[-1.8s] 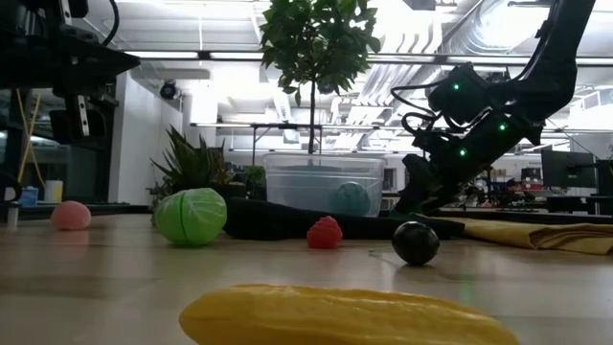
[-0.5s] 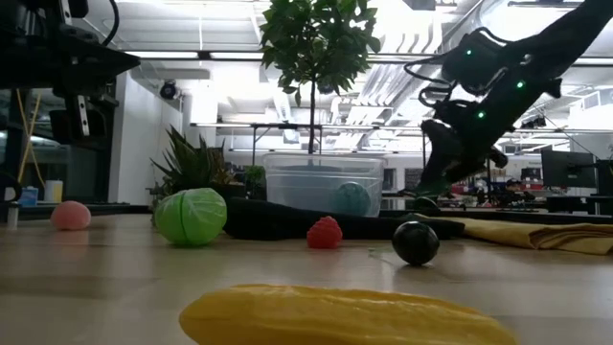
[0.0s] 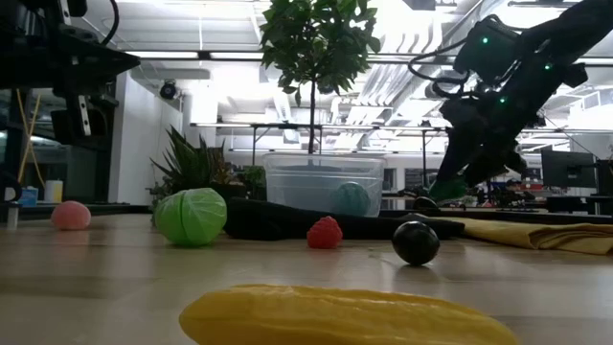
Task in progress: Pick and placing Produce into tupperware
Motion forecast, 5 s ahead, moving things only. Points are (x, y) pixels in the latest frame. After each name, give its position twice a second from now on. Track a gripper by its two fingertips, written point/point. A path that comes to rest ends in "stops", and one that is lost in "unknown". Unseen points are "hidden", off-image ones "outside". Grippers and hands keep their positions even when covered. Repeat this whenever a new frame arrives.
dark green toy pepper: (447, 190) (457, 182) (430, 125) (399, 76) (392, 75) (385, 75) (361, 102) (340, 127) (329, 141) (315, 153) (312, 162)
robot's right gripper: (440, 184)/(454, 193) (450, 171)/(461, 189) (422, 105)/(428, 138) (394, 56)/(397, 92) (382, 54)/(388, 83) (376, 65)/(387, 85) (352, 102)/(368, 112) (328, 129)/(346, 134) (316, 135)/(335, 141) (304, 153)/(323, 159) (301, 155)/(321, 161)

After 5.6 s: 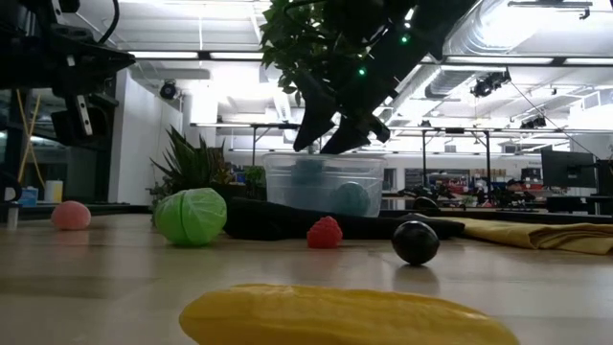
dark green toy pepper: (307, 173) (307, 183) (307, 193) (306, 203) stops
robot's left gripper: (128, 46)/(128, 46) (128, 46)/(128, 46) (125, 43)/(125, 43) (122, 39)/(122, 39) outside outside outside outside outside outside outside
robot's right gripper: (295, 152)/(318, 160) (294, 149)/(318, 160) (295, 118)/(318, 134) (316, 66)/(333, 96) outside/(399, 35) outside outside outside outside outside outside

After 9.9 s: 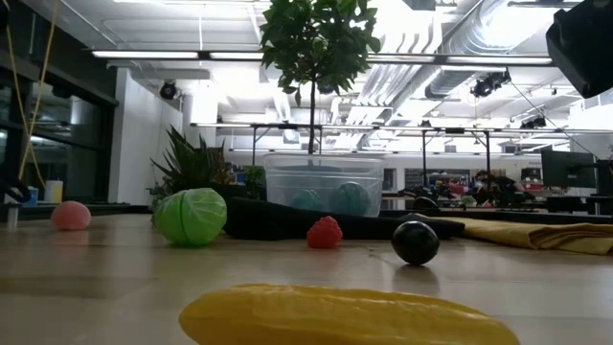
light green toy starfruit: hidden hidden hidden hidden hidden (605, 156) (578, 78) (553, 25) hidden hidden hidden
robot's right gripper: outside outside outside outside outside outside outside outside/(504, 9) outside outside outside

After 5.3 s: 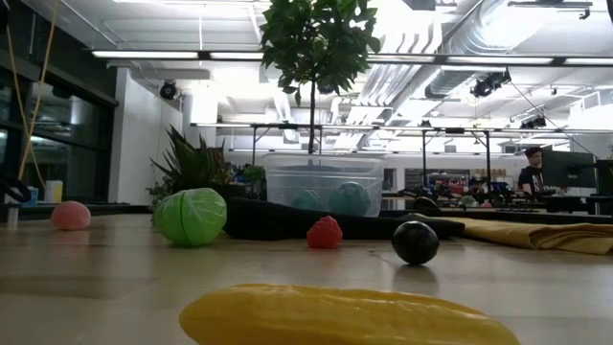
light green toy starfruit: hidden hidden hidden hidden hidden (364, 44) (354, 82) (336, 102) (323, 116) (312, 130) (304, 147)
robot's right gripper: outside outside outside outside (359, 11)/(373, 20) (353, 48)/(369, 56) (342, 84)/(361, 90) (322, 104)/(343, 112) (311, 112)/(332, 121) (290, 134)/(312, 145) (290, 140)/(312, 151)

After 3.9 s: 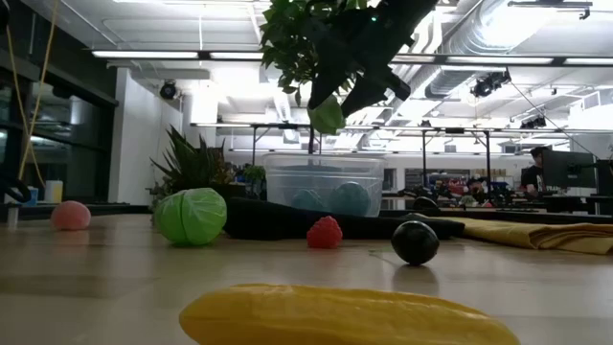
light green toy starfruit: (326, 113) (315, 127) (304, 141) (305, 174) (306, 200) stops
robot's right gripper: (312, 111)/(333, 120) (292, 130)/(314, 141) (290, 139)/(312, 150) (289, 140)/(314, 152) (289, 139)/(315, 153) (272, 116)/(298, 135) (242, 53)/(267, 88) outside/(276, 29) (451, 39)/(446, 92) outside/(456, 29) (498, 64)/(516, 87)

